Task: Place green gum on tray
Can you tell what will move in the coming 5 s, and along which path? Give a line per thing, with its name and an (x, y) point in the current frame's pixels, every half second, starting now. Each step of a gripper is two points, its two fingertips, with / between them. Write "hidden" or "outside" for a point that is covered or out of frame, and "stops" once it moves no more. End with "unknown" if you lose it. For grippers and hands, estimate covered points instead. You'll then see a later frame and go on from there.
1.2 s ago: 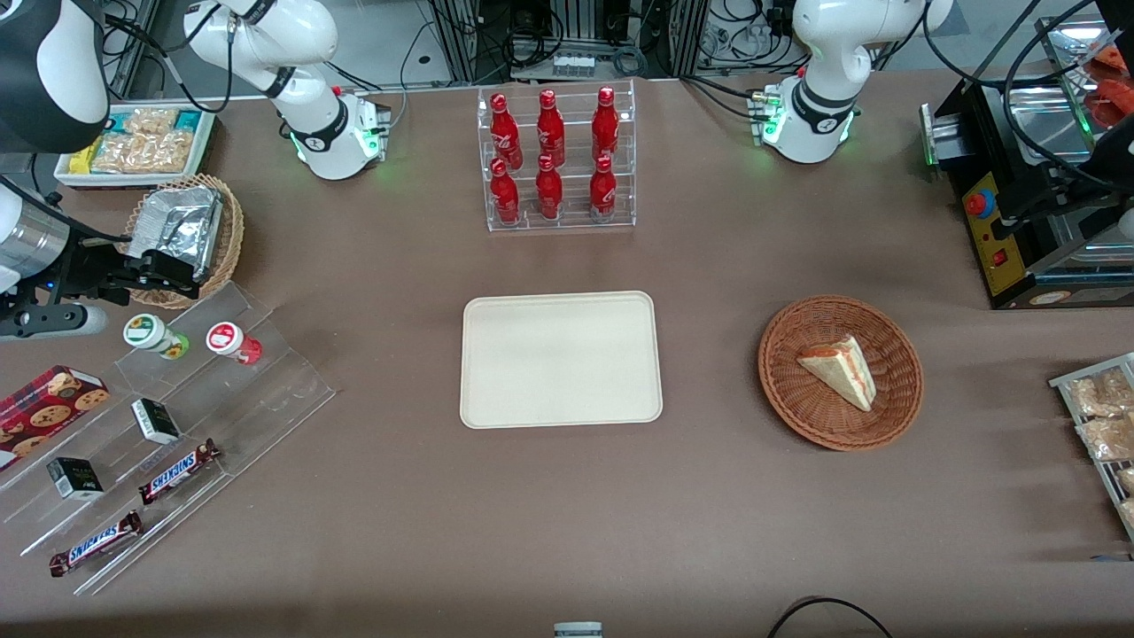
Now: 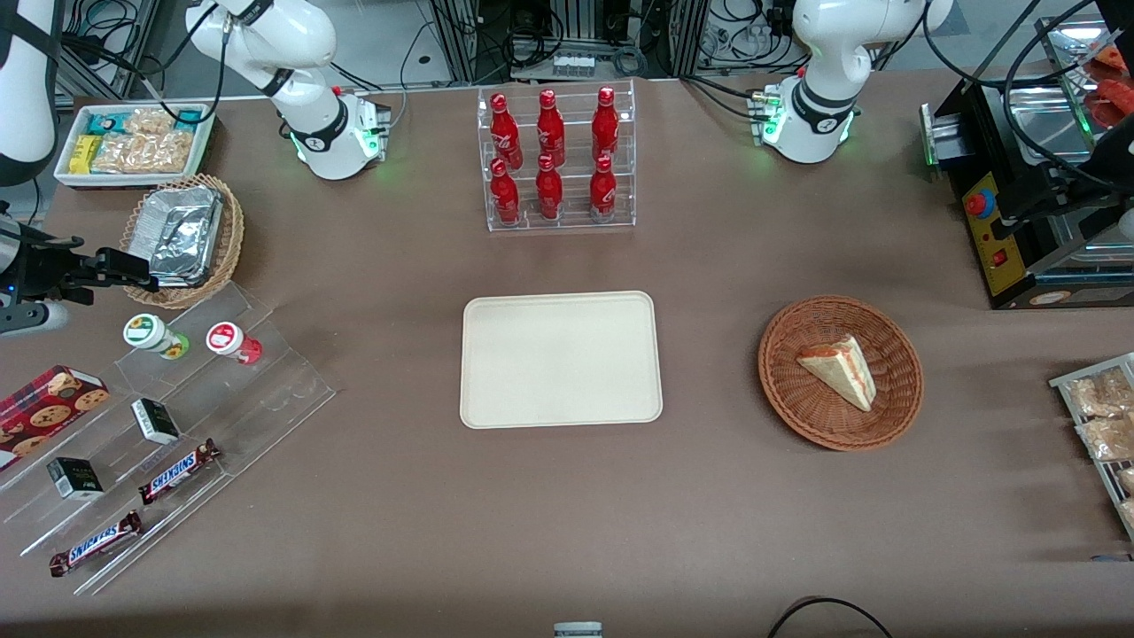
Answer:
green gum bottle with white lid: (156, 335) (156, 335) (156, 335) (156, 335) (156, 335) (156, 335) (156, 335) (174, 333) (225, 327) (283, 323) (371, 323)
gripper: (95, 299)/(155, 287) (91, 305)/(148, 280) (88, 324)/(144, 296) (104, 341)/(157, 314) (114, 344)/(166, 317) (120, 347)/(170, 321) (135, 345)/(166, 328) (121, 339)/(153, 320) (138, 332)/(172, 311) (268, 320)/(303, 304) (389, 309)/(423, 300)

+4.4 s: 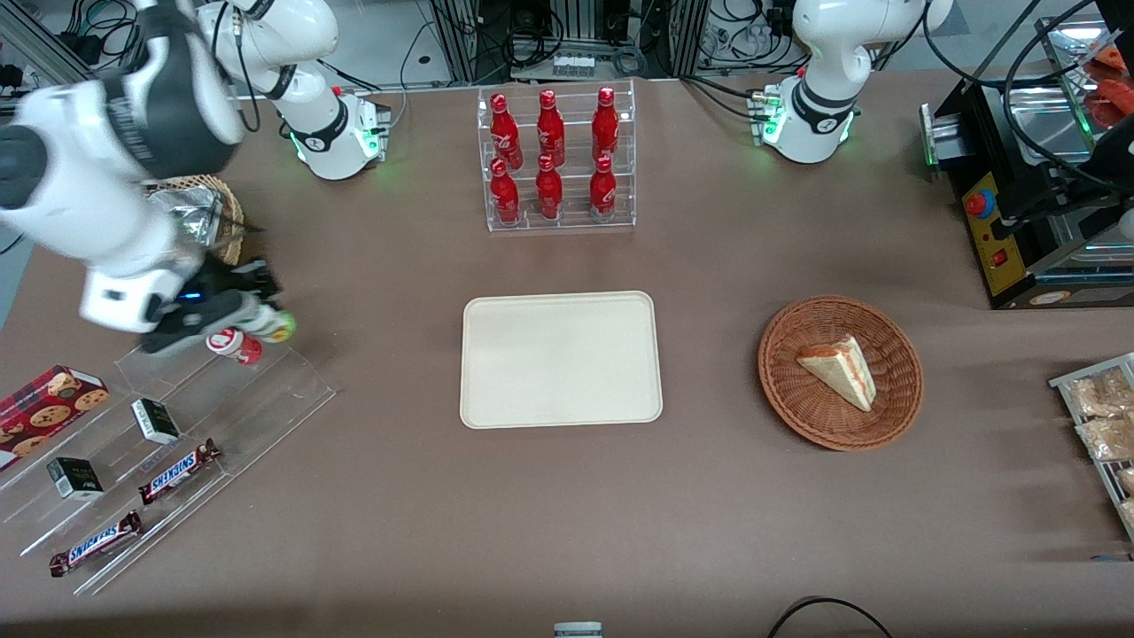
green gum bottle with white lid: (268, 323) (356, 323) (445, 323) (511, 327) (549, 336) (558, 339) stops
gripper: (242, 325)/(277, 307) (370, 309)/(405, 298) (448, 317)/(481, 310) (498, 328)/(530, 325) (539, 338)/(569, 336) (541, 343)/(570, 341) (545, 341)/(573, 341) (534, 342)/(580, 344) (504, 347)/(555, 348) (387, 310)/(443, 309) (233, 291)/(290, 293)

